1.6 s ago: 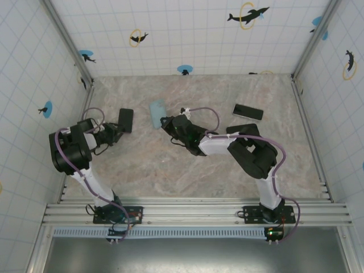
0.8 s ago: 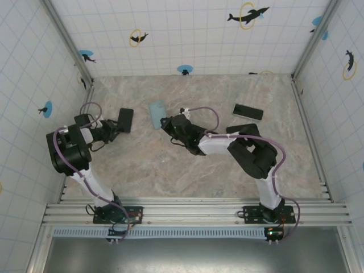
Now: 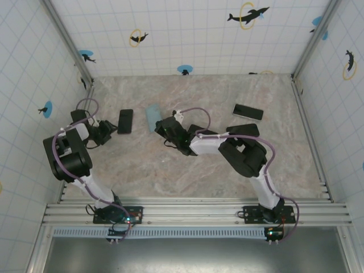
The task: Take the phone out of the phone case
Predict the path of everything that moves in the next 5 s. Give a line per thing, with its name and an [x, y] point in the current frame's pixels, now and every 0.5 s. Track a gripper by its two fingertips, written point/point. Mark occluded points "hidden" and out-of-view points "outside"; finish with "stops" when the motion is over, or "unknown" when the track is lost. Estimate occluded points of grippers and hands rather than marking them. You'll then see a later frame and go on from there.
light blue phone case: [154, 118] [149, 119] [144, 119] [142, 119] stops
robot's left gripper: [111, 136]/[117, 128] [109, 131]/[116, 123] [111, 135]/[118, 126] [113, 137]/[119, 127] [113, 137]/[119, 127] [114, 136]/[119, 127] [114, 133]/[120, 123] [129, 131]/[138, 122] [143, 132]/[151, 123] [145, 134]/[152, 124] [146, 134]/[153, 124]
robot's right gripper: [157, 122]/[158, 123] [152, 123]/[153, 123] [145, 123]/[146, 124] [142, 124]/[147, 125] [141, 125]/[149, 125] [140, 125]/[149, 124] [151, 111]/[164, 107] [185, 126]/[197, 117] [201, 140]/[212, 128] [202, 143]/[212, 131] [203, 144]/[211, 130]

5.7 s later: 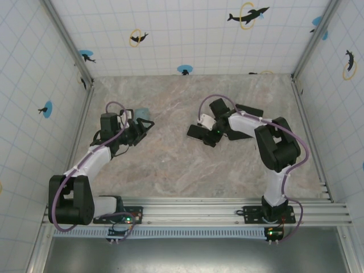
large black phone: [202, 134] [202, 134] [202, 134] [198, 128] [193, 122] [190, 118] [191, 118] [194, 116] [197, 106] [200, 97] [202, 95]
clear phone case with white ring: [202, 134] [202, 134] [202, 134] [198, 128] [193, 122] [190, 118] [190, 118] [193, 116] [197, 106] [200, 97] [202, 95]
robot's left gripper: [146, 133]/[153, 123] [146, 133]/[153, 123] [149, 131]/[156, 122] [163, 125]/[172, 118] [178, 119]/[185, 113] [181, 114]/[185, 111] [184, 112]/[185, 111] [186, 109]/[187, 108] [189, 95]/[190, 94] [191, 89]/[192, 88] [193, 87]/[193, 86]
robot's right gripper: [205, 143]/[213, 129] [205, 143]/[212, 130] [205, 141]/[211, 130] [196, 131]/[205, 124] [190, 128]/[199, 121] [190, 130]/[199, 123] [189, 129]/[199, 122] [194, 126]/[205, 120] [208, 124]/[214, 124] [211, 115]/[211, 116] [209, 112]/[208, 113]

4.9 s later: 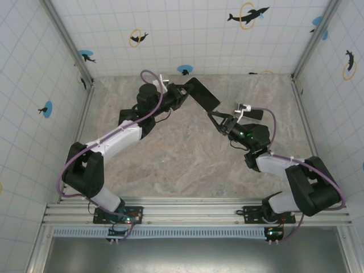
large black phone: [202, 95] [202, 94] [202, 93] [199, 97] [196, 100] [192, 106] [190, 111] [189, 111] [189, 110] [189, 108] [190, 105]
clear phone case with white ring: [202, 95] [202, 94] [202, 93] [199, 97] [196, 100] [192, 106] [190, 110] [189, 110] [189, 110] [189, 108] [190, 104]
robot's left gripper: [193, 88]/[193, 87] [193, 86]/[194, 85] [193, 85]/[193, 84] [196, 90]/[196, 89] [192, 89]/[192, 90] [190, 97]/[191, 98] [189, 101]/[189, 102] [188, 101]/[188, 103] [188, 101]/[188, 102] [188, 99]/[188, 100] [189, 98]/[189, 99]
robot's right gripper: [209, 112]/[209, 113] [208, 112]/[208, 113] [206, 114]/[206, 114] [207, 117]/[209, 117] [210, 120]/[214, 115] [203, 126]/[205, 117] [196, 131]/[197, 123] [195, 131]/[195, 126] [194, 130]/[194, 126] [194, 126]/[195, 123] [196, 120]/[196, 118]

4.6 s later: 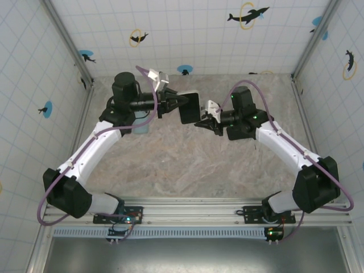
large black phone: [189, 107] [190, 103] [191, 105] [191, 105] [192, 102] [192, 98] [192, 97] [192, 96] [195, 94] [197, 92] [199, 91]
clear phone case with white ring: [189, 107] [190, 103] [191, 104] [191, 105] [192, 102] [192, 98] [192, 97] [192, 96] [195, 94] [197, 92] [199, 91]
robot's left gripper: [188, 99]/[189, 100] [189, 96]/[189, 97] [190, 97]/[190, 98] [188, 95]/[189, 96] [184, 88]/[185, 88] [183, 87]/[183, 87] [183, 87]/[184, 86] [184, 87]/[184, 86] [187, 86]/[187, 85] [189, 90]/[190, 87] [182, 99]/[185, 90]
robot's right gripper: [195, 124]/[195, 122] [196, 117]/[197, 115] [198, 111]/[198, 109] [202, 111]/[205, 103] [214, 109]/[219, 104] [212, 106]/[215, 105] [211, 106]/[214, 105] [207, 106]/[209, 106] [205, 103]/[205, 105] [205, 101]/[205, 102] [208, 98]/[208, 98]

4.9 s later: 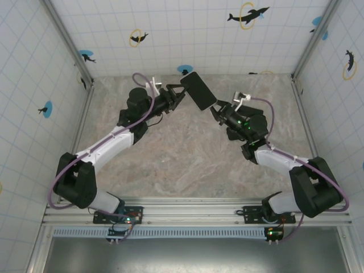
large black phone: [198, 91] [199, 91] [200, 92] [198, 91] [197, 91] [197, 91] [196, 92] [192, 99] [194, 99] [187, 97] [180, 96]
clear phone case with white ring: [198, 91] [199, 92] [200, 92] [198, 92] [197, 92] [197, 92] [196, 93] [192, 100] [194, 100] [200, 98] [207, 97]
robot's left gripper: [185, 94]/[188, 86] [188, 109]/[189, 100] [202, 113]/[201, 104] [203, 110]/[201, 102] [202, 111]/[200, 104] [200, 110]/[199, 104] [199, 110]/[199, 105] [193, 108]/[193, 104] [194, 105]/[194, 104] [200, 100]/[200, 99] [180, 102]/[180, 101]
robot's right gripper: [208, 98]/[207, 99] [211, 96]/[211, 97] [206, 99]/[206, 100] [204, 99]/[204, 100] [203, 100]/[204, 101] [203, 100]/[203, 100] [201, 102]/[201, 103] [198, 108]/[198, 109] [200, 109]/[200, 109] [206, 107]/[206, 108] [212, 105]/[212, 106]

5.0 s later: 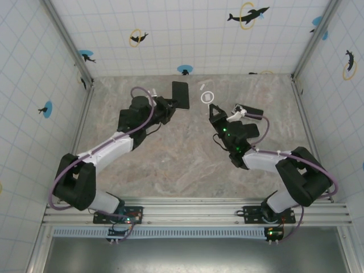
large black phone: [180, 96] [171, 107] [163, 117] [164, 118] [164, 120] [165, 121] [165, 121] [166, 121] [166, 121] [160, 122] [160, 121]
clear phone case with white ring: [207, 97] [205, 99] [204, 101] [203, 102] [203, 102] [202, 103] [204, 104] [206, 105] stops
robot's left gripper: [180, 102]/[180, 100] [164, 115]/[164, 114] [162, 123]/[163, 122] [161, 120]/[162, 119] [161, 122]/[161, 120] [159, 129]/[160, 124] [153, 127]/[158, 119] [156, 122]/[170, 114] [160, 124]/[176, 118] [157, 129]/[174, 124] [159, 128]/[174, 123]
robot's right gripper: [211, 105]/[212, 106] [211, 106]/[211, 107] [209, 108]/[209, 109] [207, 109]/[208, 110] [207, 109]/[208, 110] [207, 109]/[207, 110] [209, 111]/[209, 112] [211, 112]/[211, 113] stops

